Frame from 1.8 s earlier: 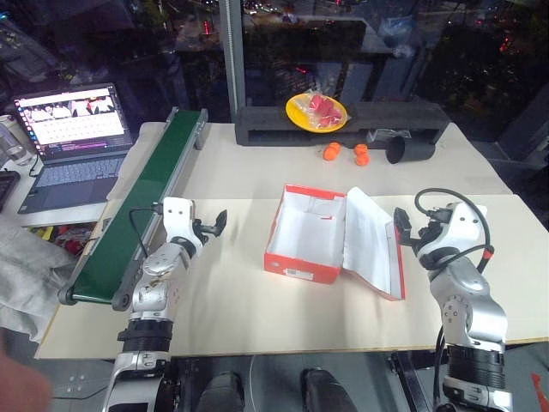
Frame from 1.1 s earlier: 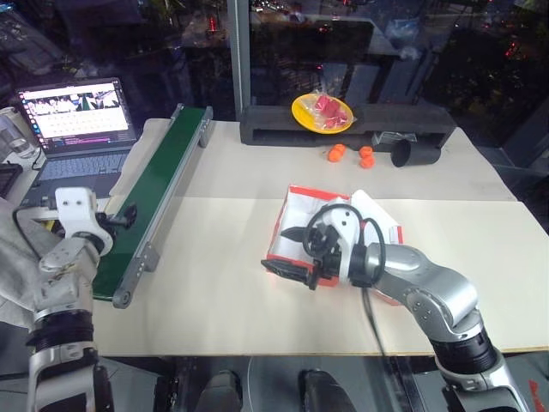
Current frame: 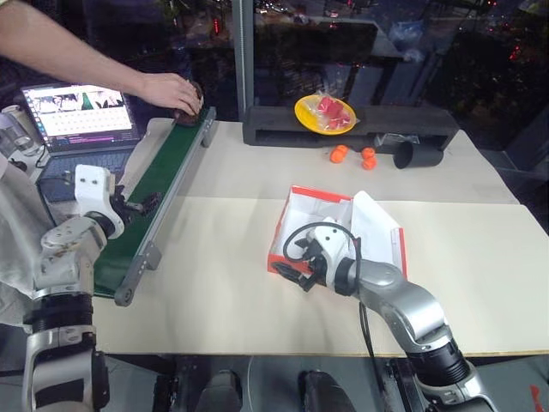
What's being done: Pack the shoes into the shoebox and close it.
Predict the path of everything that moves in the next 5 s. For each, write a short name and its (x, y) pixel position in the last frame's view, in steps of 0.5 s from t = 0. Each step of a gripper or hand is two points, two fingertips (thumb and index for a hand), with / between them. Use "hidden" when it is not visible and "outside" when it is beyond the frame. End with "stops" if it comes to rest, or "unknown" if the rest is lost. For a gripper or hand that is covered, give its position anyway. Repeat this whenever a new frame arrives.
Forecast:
brown shoe with pink laces: (189, 104) (189, 107) (190, 111) (184, 124) (172, 145) (159, 167) (151, 183) (149, 190) (195, 177) (286, 156) (295, 162)
left gripper: (160, 193)/(123, 185) (158, 191)/(120, 184) (155, 188)/(117, 183) (155, 187)/(119, 181) (156, 191)/(124, 182) (157, 194)/(129, 183) (157, 203)/(134, 185) (157, 211)/(139, 185) (201, 195)/(189, 185) (285, 166)/(286, 185) (293, 172)/(292, 190)
right gripper: (272, 264)/(294, 242) (280, 265)/(302, 243) (288, 267)/(311, 244) (292, 266)/(314, 244) (293, 265)/(315, 244) (295, 264)/(316, 243) (296, 261)/(319, 241) (297, 257)/(321, 238) (295, 221)/(316, 207) (289, 151)/(304, 147) (292, 149)/(302, 151)
human hand on the right: (184, 106)/(201, 96) (152, 110)/(169, 100) (121, 113)/(138, 104) (41, 135)/(54, 124) outside outside outside outside outside outside outside

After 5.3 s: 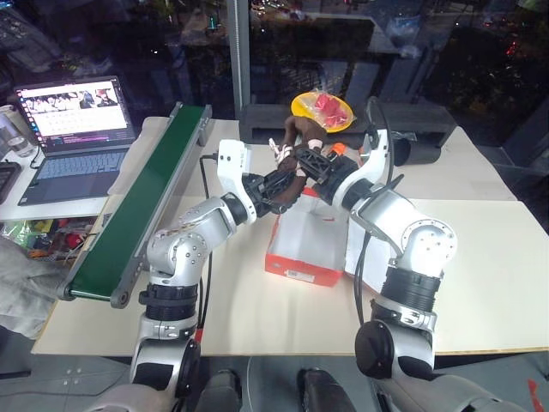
brown shoe with pink laces: (297, 162) (316, 167) (329, 237) (327, 239) (325, 241) stops
brown shoe with pink laces: hidden hidden hidden hidden hidden (41, 94) (137, 106) (190, 121) (177, 142) (165, 163) (159, 181)
red shoebox with hinged lid: (334, 239) (336, 239) (339, 240) (339, 241) (340, 243) stops
left gripper: (293, 173)/(293, 191) (294, 199)/(283, 189) (291, 202)/(277, 193) (251, 195)/(232, 185) (201, 186)/(176, 174) (169, 189)/(140, 177) (171, 195)/(141, 184) (172, 199)/(141, 189) (170, 200)/(140, 190) (168, 201)/(139, 190) (170, 201)/(144, 190)
right gripper: (296, 152)/(303, 153) (317, 157)/(322, 155) (328, 228)/(334, 226) (304, 226)/(315, 215) (274, 223)/(292, 201) (262, 242)/(280, 212) (258, 256)/(278, 227) (256, 265)/(277, 236) (257, 264)/(279, 235) (259, 263)/(281, 235) (261, 257)/(284, 231)
human hand on the right: outside outside outside outside outside (25, 93)/(43, 106) (84, 118)/(102, 115) (78, 167)/(95, 157) outside outside outside

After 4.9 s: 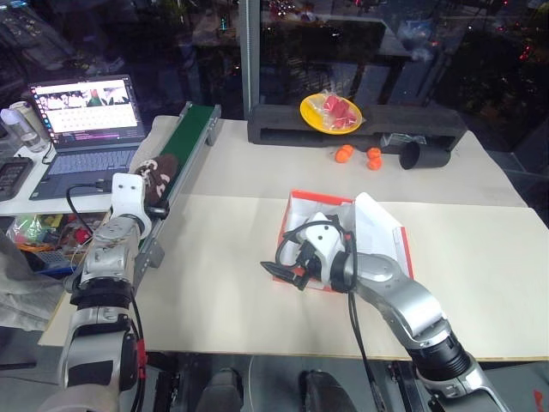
brown shoe with pink laces: (155, 180) (175, 183) (280, 184) (284, 184) (286, 181) (309, 207) (307, 241) (297, 245) stops
left gripper: (166, 202)/(139, 191) (184, 197)/(163, 188) (284, 203)/(262, 193) (289, 203)/(267, 192) (291, 217)/(262, 198) (280, 239)/(258, 216) (288, 238)/(265, 217) (297, 241)/(273, 219) (296, 247)/(277, 219) (274, 247)/(261, 214) (269, 251)/(259, 217)
right gripper: (260, 263)/(282, 234) (264, 233)/(289, 216) (284, 177)/(291, 180) (289, 172)/(295, 178) (293, 171)/(298, 177) (317, 195)/(321, 198) (312, 228)/(316, 229) (299, 237)/(306, 229) (299, 192)/(305, 187) (360, 250)/(368, 249) (383, 308)/(391, 306)

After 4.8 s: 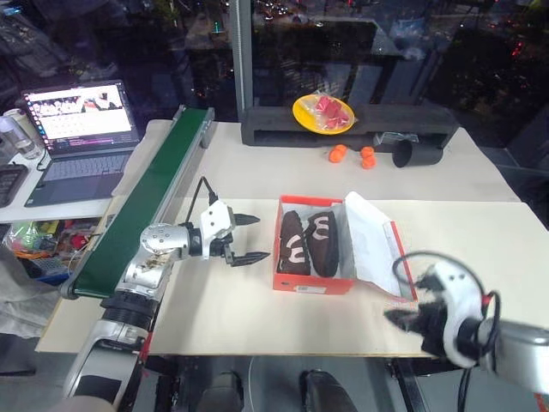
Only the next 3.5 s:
red shoebox with hinged lid: (341, 245) (342, 244) (346, 238) (331, 238) (321, 239) stops
left gripper: (270, 254)/(261, 220) (266, 247)/(256, 213) (265, 243)/(255, 210) (265, 242)/(255, 209) (263, 242)/(253, 209) (260, 241)/(247, 208) (240, 207)/(212, 195) (211, 202)/(179, 197)
right gripper: (384, 313)/(393, 312) (382, 299)/(389, 296) (395, 276)/(402, 272) (370, 210)/(377, 209) (330, 203)/(337, 202) (314, 233)/(318, 229) (396, 219)/(402, 207) (459, 231)/(470, 222)
human hand on the left: outside outside (72, 323)/(26, 296) outside outside outside (34, 148)/(9, 137) (132, 211)/(74, 220)

